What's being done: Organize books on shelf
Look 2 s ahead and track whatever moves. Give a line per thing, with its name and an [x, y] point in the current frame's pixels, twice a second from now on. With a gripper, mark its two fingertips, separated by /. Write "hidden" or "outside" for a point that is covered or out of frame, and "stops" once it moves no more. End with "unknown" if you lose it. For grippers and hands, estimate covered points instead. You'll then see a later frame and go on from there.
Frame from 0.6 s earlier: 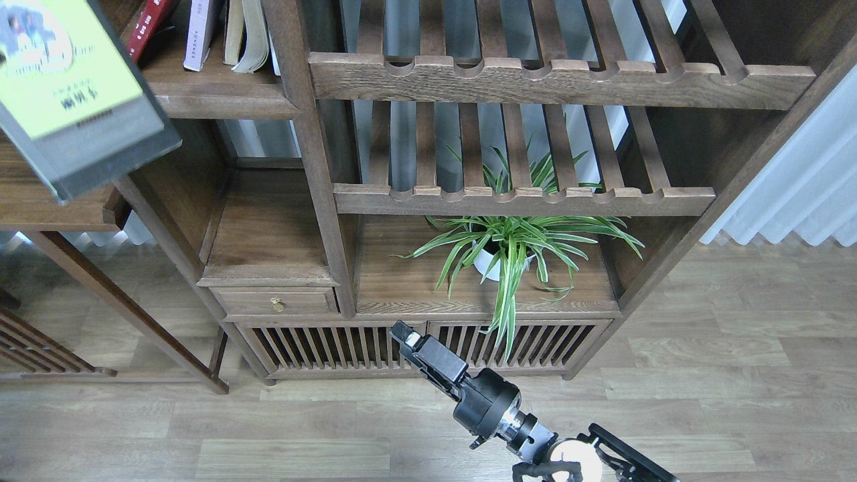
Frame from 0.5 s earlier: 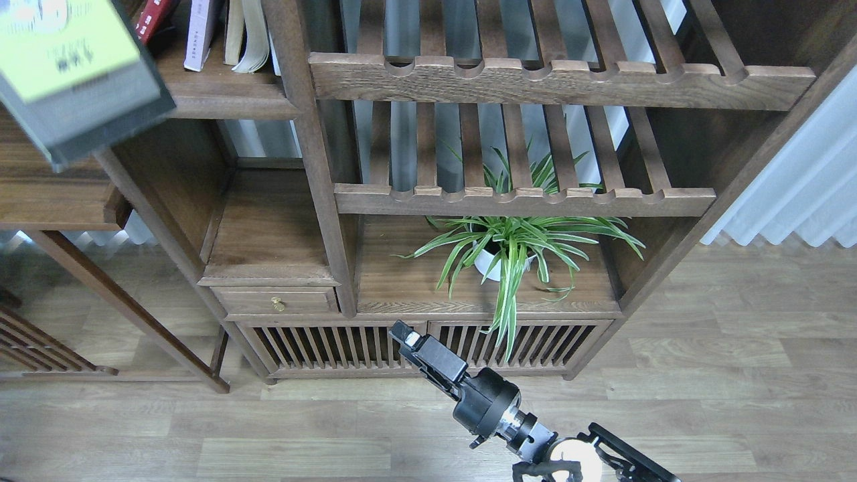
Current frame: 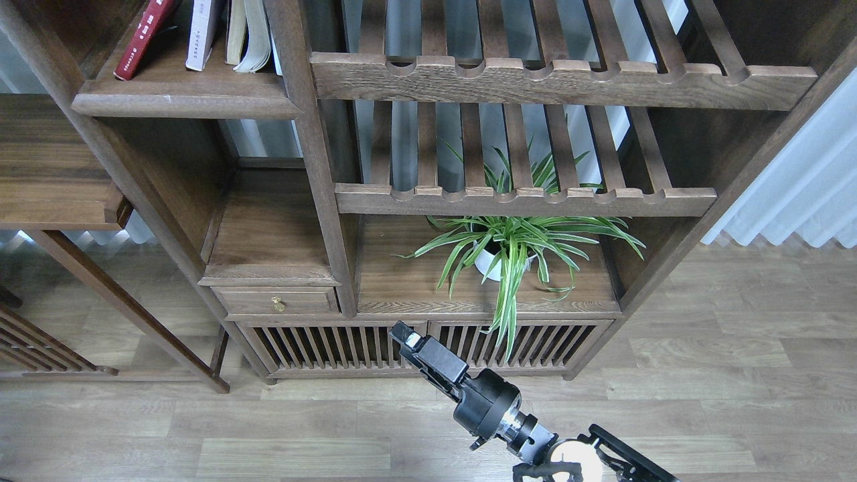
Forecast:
right gripper: [395, 332]/[402, 324] [395, 331]/[402, 323] [398, 327]/[406, 318] [404, 317]/[412, 309] [410, 306]/[418, 298]

